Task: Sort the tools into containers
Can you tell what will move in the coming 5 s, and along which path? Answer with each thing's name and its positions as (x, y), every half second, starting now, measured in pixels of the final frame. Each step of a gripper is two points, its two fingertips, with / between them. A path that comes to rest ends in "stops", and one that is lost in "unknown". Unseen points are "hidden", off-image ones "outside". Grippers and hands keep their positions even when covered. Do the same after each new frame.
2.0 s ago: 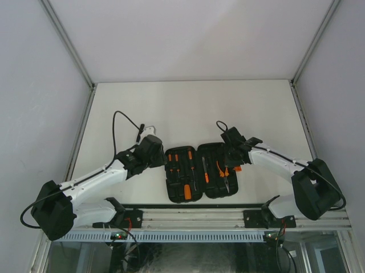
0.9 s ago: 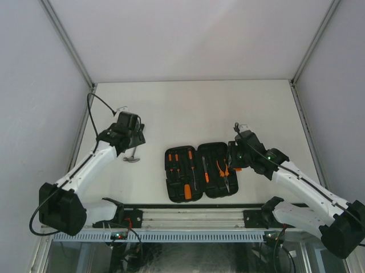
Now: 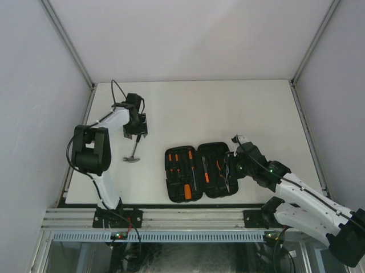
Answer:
claw hammer with black handle: (136, 145) (136, 145) (139, 146) (141, 146) (146, 146) (149, 151) (149, 151) (149, 151) (148, 153) (153, 148) (162, 154)
robot's left gripper: (133, 138)/(144, 137) (136, 138)/(144, 137) (137, 139)/(143, 138) (143, 140)/(145, 140) (146, 137)/(148, 137) (148, 146)/(150, 145) (149, 147)/(151, 146) (148, 147)/(150, 147) (147, 148)/(149, 148) (138, 148)/(146, 146) (143, 143)/(152, 146)
robot's right gripper: (221, 172)/(227, 172) (220, 173)/(226, 172) (220, 173)/(226, 172) (219, 173)/(225, 173) (218, 174)/(224, 173) (200, 172)/(209, 168) (168, 169)/(175, 162) (150, 161)/(156, 154) (146, 156)/(148, 155) (147, 154)/(147, 154) (161, 157)/(161, 156)

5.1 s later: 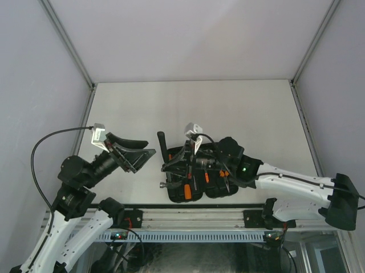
claw hammer with black handle: (165, 159) (168, 170) (169, 173) (170, 172) (172, 171) (173, 169) (171, 165) (178, 158) (180, 157) (176, 175) (175, 174)
robot's left gripper: (149, 142)/(155, 148) (165, 147)/(166, 160) (170, 151)/(170, 153) (173, 151)/(173, 151) (176, 149)/(177, 150) (173, 144)/(174, 145) (166, 140)/(167, 140) (160, 139)/(168, 140) (164, 137)/(170, 149) (179, 136)/(180, 151) (177, 143)/(177, 147)
robot's right gripper: (162, 166)/(162, 166) (164, 179)/(165, 179) (165, 182)/(165, 181) (171, 176)/(173, 169) (175, 172)/(180, 166) (173, 171)/(180, 165) (171, 177)/(177, 172) (177, 175)/(178, 174) (182, 171)/(182, 170) (171, 189)/(171, 188) (171, 185)/(172, 181)

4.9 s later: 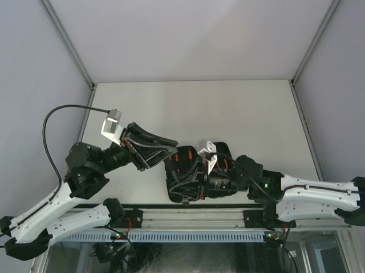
claw hammer with black handle: (176, 175) (167, 172) (170, 168) (173, 165) (176, 151) (207, 147) (221, 160) (216, 172) stops
robot's left gripper: (178, 144)/(177, 148) (174, 135)/(177, 137) (171, 135)/(174, 136) (169, 135)/(173, 135) (162, 131)/(176, 134) (157, 140)/(173, 142) (154, 156)/(170, 155) (153, 162)/(168, 160) (154, 162)/(169, 161) stops
robot's right gripper: (170, 186)/(171, 184) (179, 173)/(186, 161) (168, 175)/(177, 166) (172, 170)/(174, 169) (179, 166)/(180, 166) (211, 156)/(211, 156) (222, 173)/(222, 173) (216, 185)/(216, 185) (213, 182)/(214, 182) (214, 183)/(216, 183) (217, 180)/(221, 180)

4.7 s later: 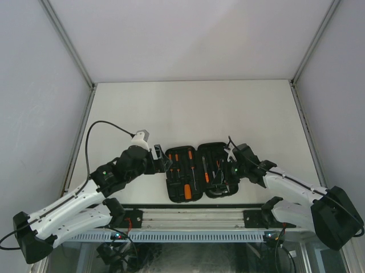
robot's left gripper: (156, 162)/(171, 161) (157, 163)/(172, 162) (156, 165)/(171, 164) (156, 166)/(171, 164) (156, 165)/(171, 164) (156, 165)/(171, 163) (151, 166)/(166, 164) (152, 172)/(166, 170) (159, 176)/(172, 173) (168, 173)/(177, 171) (166, 173)/(173, 171)
robot's right gripper: (213, 183)/(217, 183) (219, 177)/(222, 177) (217, 177)/(217, 177) (214, 173)/(214, 173) (214, 173)/(214, 173) (212, 175)/(212, 175) (212, 175)/(213, 175) (218, 159)/(227, 159) (230, 167)/(238, 169) (228, 172)/(233, 174) (228, 173)/(231, 173)

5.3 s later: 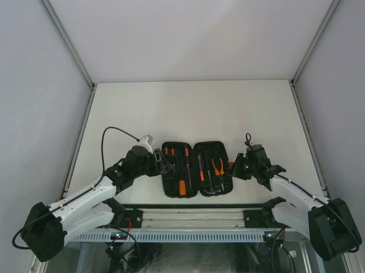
black tool case with orange latch: (197, 169) (197, 166) (203, 166) (204, 165) (208, 168) (208, 168) (207, 168) (201, 168) stops
robot's left gripper: (164, 168)/(172, 166) (171, 154)/(177, 154) (189, 151)/(194, 150) (203, 150)/(208, 150) (207, 158)/(215, 158) (201, 163)/(212, 166) (196, 162)/(208, 166) (192, 162)/(203, 166) stops
robot's right gripper: (226, 173)/(228, 174) (222, 174)/(224, 175) (221, 175)/(223, 175) (229, 163)/(234, 165) (241, 165)/(248, 168) (236, 166)/(244, 170) (225, 178)/(227, 179) (223, 170)/(230, 173) (228, 171)/(233, 175) (226, 172)/(229, 174) (224, 172)/(226, 174)

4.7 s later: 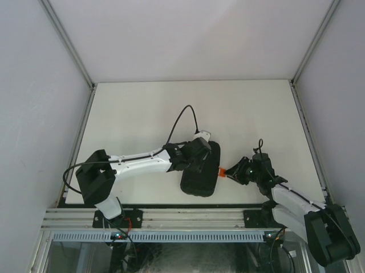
robot's right gripper: (225, 172)/(227, 175) (224, 171)/(226, 173) (225, 168)/(226, 168) (224, 167)/(225, 168) (221, 167)/(222, 167) (219, 166)/(221, 167) (222, 168)/(224, 169) (221, 169)/(223, 170) (225, 168)/(226, 168) (223, 167)/(225, 168) (219, 165)/(221, 166)

